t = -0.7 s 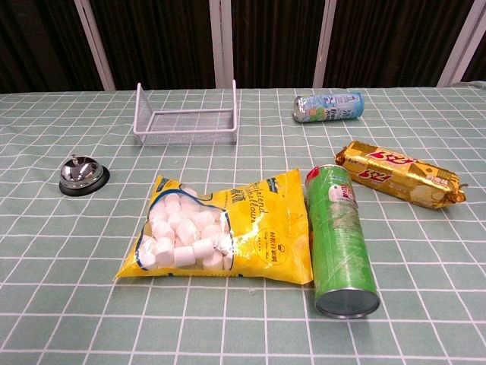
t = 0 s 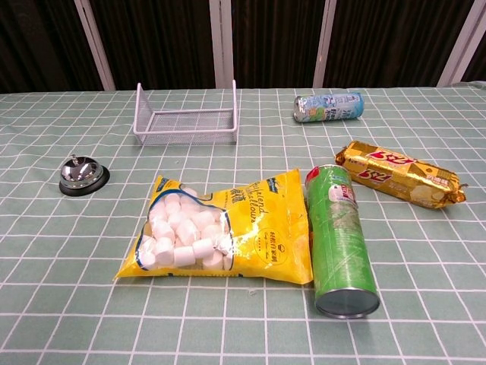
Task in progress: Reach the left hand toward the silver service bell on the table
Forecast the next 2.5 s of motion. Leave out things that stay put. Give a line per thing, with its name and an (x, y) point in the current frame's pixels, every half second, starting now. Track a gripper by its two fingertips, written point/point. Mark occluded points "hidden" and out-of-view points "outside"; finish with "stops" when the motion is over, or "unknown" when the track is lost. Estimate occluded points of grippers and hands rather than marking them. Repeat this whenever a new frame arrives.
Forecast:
left gripper: outside outside (60, 127)/(21, 180) (79, 149)/(41, 198) (82, 152)/(45, 205) (69, 86)/(37, 160)

